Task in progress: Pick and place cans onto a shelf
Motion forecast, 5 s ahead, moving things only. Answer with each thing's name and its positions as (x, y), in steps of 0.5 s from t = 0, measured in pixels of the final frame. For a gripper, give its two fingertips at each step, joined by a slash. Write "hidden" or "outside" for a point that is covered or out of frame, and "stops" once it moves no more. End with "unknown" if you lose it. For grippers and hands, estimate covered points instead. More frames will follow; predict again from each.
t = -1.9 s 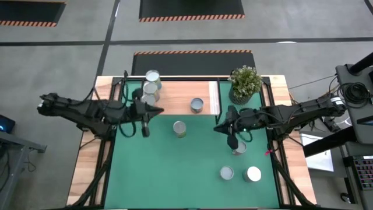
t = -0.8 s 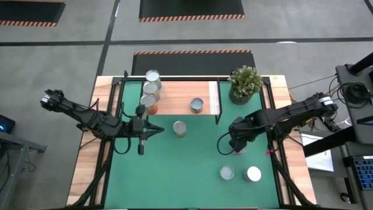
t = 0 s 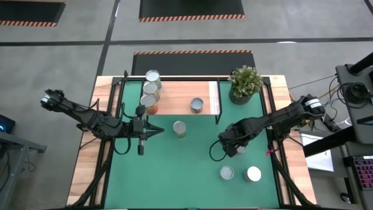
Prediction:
red-labelled can: (239, 148) (239, 148) (238, 148) (207, 137) (182, 116) (175, 101) (173, 102) (171, 101) stops
robot's left gripper: (164, 130)/(164, 130) (164, 130)/(164, 130) (164, 131)/(164, 131) (158, 122)/(158, 122) (149, 117)/(149, 117) stops
robot's right gripper: (233, 151)/(243, 142) (234, 152)/(245, 143) (233, 151)/(241, 145) (209, 141)/(215, 133) (184, 121)/(188, 110) (179, 105)/(182, 93) (174, 106)/(177, 94) (174, 102)/(178, 89) (166, 92)/(168, 86) (167, 91)/(167, 91) (171, 91)/(171, 91)

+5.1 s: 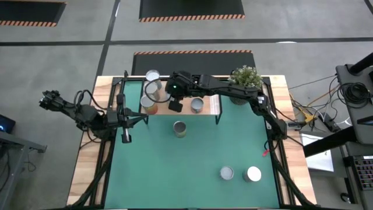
robot's right gripper: (172, 92)/(173, 92) (175, 92)/(175, 92) (180, 91)/(180, 90) (179, 101)/(179, 101) (170, 100)/(170, 100) (166, 98)/(166, 98) (170, 95)/(170, 95) (174, 92)/(174, 92) (180, 91)/(180, 91) (183, 95)/(183, 95) (175, 90)/(175, 90)

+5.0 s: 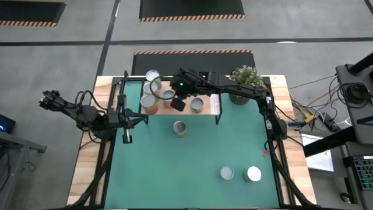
red-labelled can: (169, 99) (173, 100) (177, 101) (177, 101) (177, 100) (177, 101) (175, 102) (175, 102) (173, 101) stops
robot's left gripper: (148, 116)/(148, 116) (148, 116)/(148, 116) (148, 116)/(148, 116) (169, 110)/(169, 110) (175, 96)/(175, 96) (178, 97)/(178, 97) (179, 99)/(179, 99) (172, 98)/(172, 98) (172, 98)/(172, 98) stops
robot's right gripper: (175, 90)/(175, 90) (170, 97)/(170, 97) (179, 95)/(179, 94) (182, 95)/(182, 94) (182, 98)/(182, 98) (181, 99)/(181, 99) (184, 91)/(184, 91) (182, 100)/(182, 99) (178, 101)/(178, 101) (175, 105)/(175, 104) (175, 102)/(175, 102)

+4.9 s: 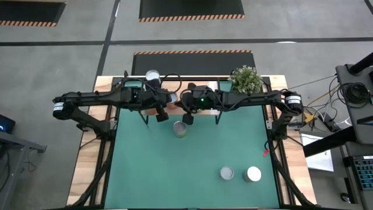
robot's left gripper: (169, 99)/(169, 99) (172, 98)/(172, 98) (170, 99)/(170, 99) (175, 99)/(175, 99) (177, 99)/(177, 99) (176, 98)/(176, 98) (178, 123)/(178, 123) (178, 151)/(178, 151) stops
robot's right gripper: (175, 103)/(175, 103) (182, 97)/(182, 96) (188, 100)/(188, 99) (188, 101)/(188, 101) (189, 102)/(189, 102) (190, 103)/(190, 103) (195, 122)/(195, 122) (213, 157)/(213, 157) (228, 171)/(228, 171) (227, 173)/(226, 169) (227, 180)/(225, 165)

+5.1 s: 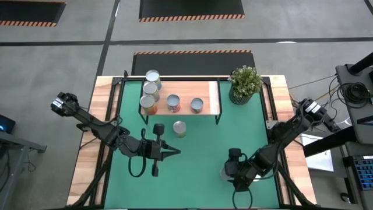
short silver can: (227, 173) (227, 173) (226, 173) (221, 166) (198, 122) (198, 89) (197, 82) (195, 83) stops
robot's left gripper: (180, 152)/(180, 152) (181, 151)/(181, 151) (179, 146)/(179, 146) (164, 135)/(164, 135) (154, 129)/(154, 129) (152, 127)/(152, 127) stops
robot's right gripper: (228, 182)/(225, 166) (228, 183)/(226, 168) (227, 180)/(225, 169) (221, 173)/(221, 161) (200, 128)/(202, 116) (197, 93)/(199, 82) (195, 86)/(198, 77) (194, 87)/(198, 78) stops

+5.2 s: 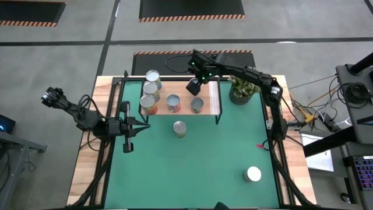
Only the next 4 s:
robot's right gripper: (191, 87)/(198, 78) (194, 91)/(200, 81) (195, 102)/(197, 99) (196, 101)/(196, 101) (194, 102)/(194, 101) (191, 98)/(191, 98) (193, 99)/(193, 99) (195, 129)/(195, 128) (228, 158)/(228, 158)

